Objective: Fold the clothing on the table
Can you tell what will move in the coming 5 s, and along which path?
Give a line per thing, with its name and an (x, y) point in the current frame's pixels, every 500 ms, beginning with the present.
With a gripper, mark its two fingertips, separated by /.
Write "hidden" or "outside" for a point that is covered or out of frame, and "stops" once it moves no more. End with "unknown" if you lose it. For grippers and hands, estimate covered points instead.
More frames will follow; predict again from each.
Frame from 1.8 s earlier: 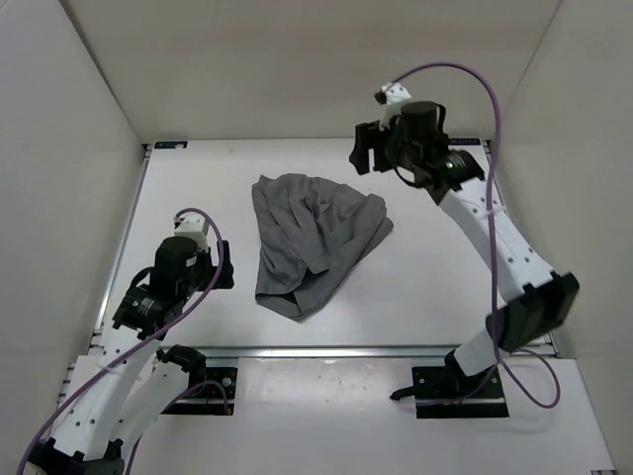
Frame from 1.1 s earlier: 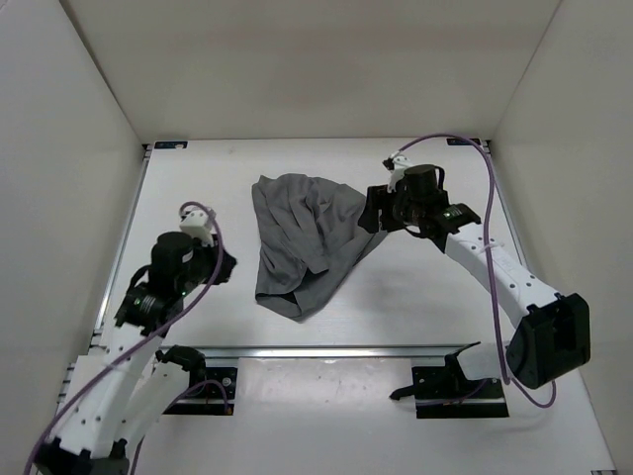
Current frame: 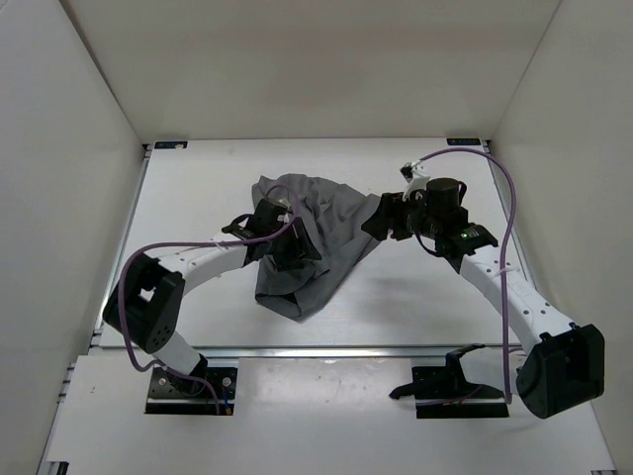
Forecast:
grey pleated skirt: (313, 237) (313, 237) (315, 237) (320, 239) (316, 243) (310, 244) (321, 206) (329, 195) (330, 204) (329, 221) (327, 238)
robot's left gripper: (303, 266)/(321, 257) (301, 275)/(319, 266) (305, 261)/(307, 260) (283, 231)/(285, 229) (276, 239)/(278, 237) (272, 245)/(273, 243) (262, 192)/(264, 191) (239, 155)/(239, 155) (251, 146)/(251, 144) (253, 134)/(254, 133) (270, 271)/(271, 270)
robot's right gripper: (364, 226)/(379, 222) (365, 226)/(381, 222) (360, 244)/(369, 242) (331, 302)/(337, 304) (321, 312)/(330, 318) (323, 323)/(323, 323) (384, 190)/(384, 190) (418, 158)/(418, 158) (401, 142)/(401, 142) (400, 128)/(400, 128) (375, 264)/(375, 264)

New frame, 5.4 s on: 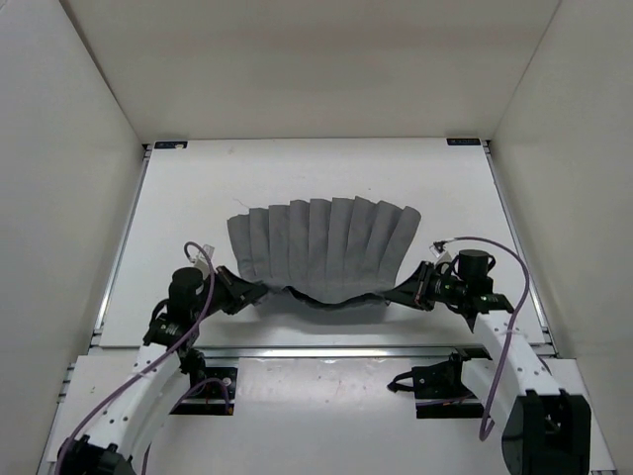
grey pleated skirt: (325, 251) (331, 254) (344, 236) (352, 227) (350, 232) (345, 236) (348, 230) stops
robot's left gripper: (265, 290)/(266, 289) (260, 288)/(261, 287) (264, 238)/(266, 237) (281, 198)/(281, 198) (274, 216)/(274, 216) (263, 242)/(263, 242) (270, 213)/(271, 212) (262, 217)/(270, 205) (257, 267)/(270, 255) (267, 256)/(279, 243) (275, 252)/(275, 252)
robot's right gripper: (386, 295)/(386, 295) (388, 270)/(388, 270) (391, 246)/(391, 246) (403, 233)/(403, 233) (396, 233)/(396, 233) (405, 238)/(405, 238) (410, 217)/(410, 217) (413, 203)/(420, 209) (414, 248)/(423, 256) (410, 254)/(419, 265) (417, 255)/(417, 255)

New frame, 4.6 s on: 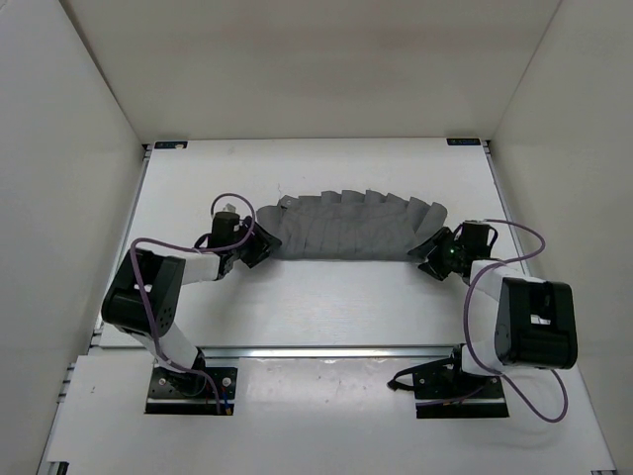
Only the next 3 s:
grey pleated skirt: (350, 229) (351, 232) (325, 241) (301, 246) (294, 247) stops
robot's left gripper: (269, 254)/(280, 241) (275, 254)/(275, 254) (275, 273)/(275, 273) (270, 276)/(270, 276) (267, 280)/(267, 280) (248, 280)/(267, 263) (243, 289)/(268, 278)
robot's right gripper: (411, 254)/(418, 263) (418, 253)/(418, 253) (385, 211)/(385, 211) (281, 257)/(281, 257) (276, 286)/(276, 286) (292, 261)/(294, 259) (347, 250)/(352, 248)

